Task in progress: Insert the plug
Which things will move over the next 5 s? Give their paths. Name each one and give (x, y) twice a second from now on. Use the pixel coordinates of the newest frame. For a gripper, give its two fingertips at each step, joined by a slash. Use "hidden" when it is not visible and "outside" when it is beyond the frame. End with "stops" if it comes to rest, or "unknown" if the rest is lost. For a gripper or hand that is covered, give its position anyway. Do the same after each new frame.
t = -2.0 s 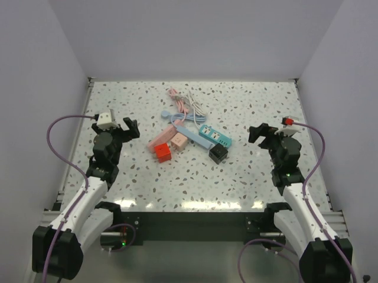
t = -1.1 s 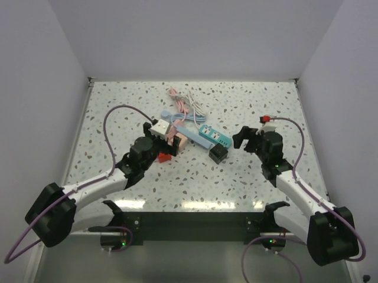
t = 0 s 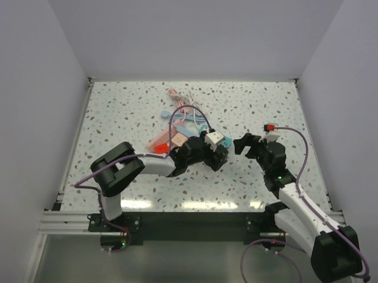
black cube plug: (218, 153) (220, 153) (222, 149) (215, 134) (215, 138) (215, 139) (214, 139) (214, 139) (214, 134) (206, 135) (201, 140)
robot's left gripper: (215, 146)/(227, 160) (214, 151)/(223, 159) (215, 145)/(224, 151) (209, 134)/(218, 138) (209, 140)/(218, 143) (209, 140)/(218, 144) (208, 141)/(216, 145) (205, 139)/(215, 145) (189, 135)/(200, 149) (184, 131)/(194, 151) (190, 130)/(199, 154)
robot's right gripper: (234, 140)/(252, 141) (235, 140)/(253, 141) (234, 141)/(252, 141) (218, 148)/(235, 142) (210, 148)/(227, 139) (209, 147)/(224, 137) (209, 147)/(220, 140) (209, 148)/(220, 141) (213, 137)/(224, 132) (204, 140)/(211, 136) (202, 145)/(205, 141)

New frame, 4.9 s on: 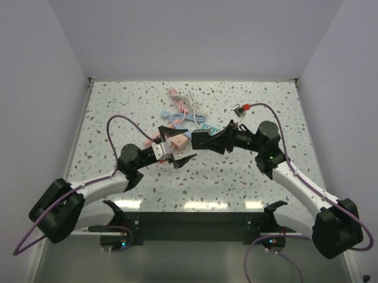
black cube plug: (201, 139) (201, 142) (201, 143) (201, 145) (203, 147) (205, 147) (205, 146) (205, 146) (206, 146) (208, 145) (210, 143)
robot's left gripper: (189, 131)/(197, 154) (204, 131)/(209, 151) (205, 133)/(210, 152) (203, 136)/(210, 151) (206, 135)/(213, 148) (205, 139)/(212, 152) (202, 138)/(210, 150) (203, 140)/(210, 152) (203, 139)/(211, 151) (206, 138)/(213, 151) (207, 139)/(214, 153)
robot's right gripper: (202, 144)/(205, 140) (203, 147)/(203, 143) (204, 148)/(207, 144) (204, 142)/(215, 137) (198, 142)/(213, 134) (200, 143)/(216, 135) (196, 141)/(212, 134) (189, 146)/(204, 140) (190, 147)/(205, 141) (192, 147)/(207, 140) (198, 146)/(209, 141)

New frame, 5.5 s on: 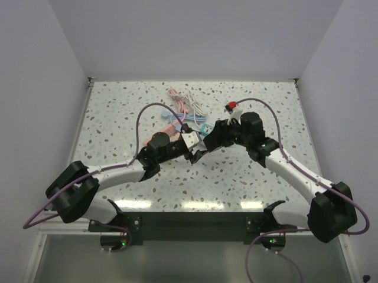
black cube plug: (213, 141) (217, 140) (217, 135) (222, 132) (223, 130) (220, 131) (218, 130) (217, 128) (222, 127) (226, 127) (225, 127)
teal power strip: (216, 134) (216, 135) (217, 135) (217, 136) (217, 136) (217, 136) (217, 136) (217, 136) (222, 134) stops
robot's left gripper: (201, 133)/(209, 150) (198, 133)/(205, 152) (195, 134)/(202, 153) (192, 133)/(200, 151) (189, 131)/(198, 149) (190, 133)/(199, 150) (190, 134)/(199, 151) (190, 135)/(199, 151) (192, 135)/(201, 151) (196, 145)/(204, 159) (201, 147)/(208, 161)
robot's right gripper: (205, 138)/(215, 135) (212, 133)/(222, 128) (210, 134)/(219, 128) (215, 130)/(226, 126) (216, 125)/(228, 124) (211, 129)/(222, 125) (209, 130)/(218, 122) (209, 127)/(217, 119) (215, 127)/(224, 120) (219, 126)/(230, 120) (217, 125)/(227, 119)

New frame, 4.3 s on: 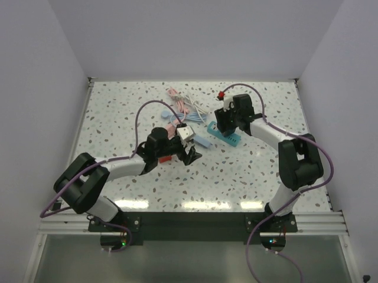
black cube plug: (226, 127) (227, 127) (223, 126) (226, 125) (228, 124) (231, 123) (229, 132) (223, 143) (212, 138) (205, 137) (204, 136)
teal power strip: (224, 134) (224, 134) (221, 133) (220, 133) (220, 133) (219, 133) (216, 137) (207, 142) stops
robot's left gripper: (194, 140)/(202, 155) (201, 147)/(208, 161) (201, 146)/(209, 161) (198, 142)/(208, 155) (196, 148)/(207, 159) (196, 149)/(207, 160) (193, 146)/(204, 156) (186, 144)/(199, 153) (180, 140)/(193, 150) (179, 140)/(192, 151) (177, 141)/(191, 152)
robot's right gripper: (219, 126)/(229, 120) (219, 125)/(229, 120) (214, 124)/(223, 118) (214, 124)/(223, 118) (221, 122)/(232, 119) (224, 119)/(235, 117) (222, 124)/(233, 122) (212, 141)/(223, 138) (205, 132)/(216, 127) (198, 137)/(208, 131) (195, 136)/(205, 129)

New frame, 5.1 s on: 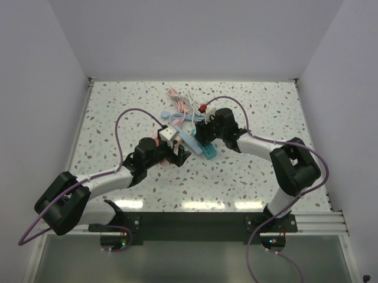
black cube plug: (204, 136) (204, 136) (204, 136) (204, 136) (204, 137) (204, 140) (204, 143) (203, 145) (199, 148) (192, 153) (187, 158)
teal power strip: (204, 143) (204, 143) (204, 143) (204, 143) (204, 144) (205, 146) (205, 149) (203, 150) (199, 152) (192, 157) (188, 162)
light blue power strip: (188, 140) (188, 140) (188, 140) (188, 140) (188, 141) (187, 141) (186, 141) (185, 142) (183, 143) (179, 145) (176, 147)
red cube plug: (161, 154) (161, 154) (161, 154) (161, 154) (161, 155) (160, 155) (160, 155) (159, 155) (158, 156) (155, 156) (153, 157)
peach cube plug: (174, 143) (174, 143) (174, 143) (174, 143) (173, 143) (173, 143) (173, 143) (172, 143) (170, 144) (166, 145) hidden
robot's right gripper: (196, 135)/(205, 129) (197, 134)/(207, 128) (197, 134)/(207, 128) (197, 134)/(207, 128) (197, 138)/(208, 132) (198, 141)/(208, 135) (197, 141)/(208, 136) (196, 142)/(208, 138) (192, 145)/(204, 141) (185, 149)/(198, 147) (182, 154)/(195, 153)

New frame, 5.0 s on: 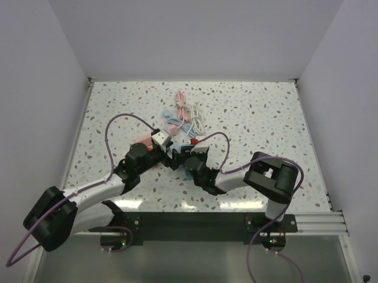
black cube plug: (187, 159) (183, 164) hidden hidden hidden hidden (212, 143) (209, 144) (207, 146) (205, 148) (204, 149)
teal power strip: (188, 162) (185, 167) hidden hidden hidden hidden (219, 165) stops
robot's left gripper: (173, 142)/(186, 154) (172, 146)/(184, 158) (172, 155)/(182, 167) (173, 159)/(182, 171) (174, 157)/(182, 168) (157, 137)/(171, 144) (170, 139)/(184, 150) (184, 146)/(196, 160) (193, 147)/(204, 161) (196, 143)/(207, 156) (199, 144)/(209, 157)
robot's right gripper: (182, 154)/(195, 153) (182, 158)/(195, 158) (183, 166)/(196, 166) (184, 169)/(198, 169) (189, 168)/(203, 167) (208, 150)/(222, 149) (209, 138)/(222, 135) (204, 140)/(217, 138) (199, 142)/(211, 140) (194, 145)/(206, 143) (195, 146)/(207, 144)

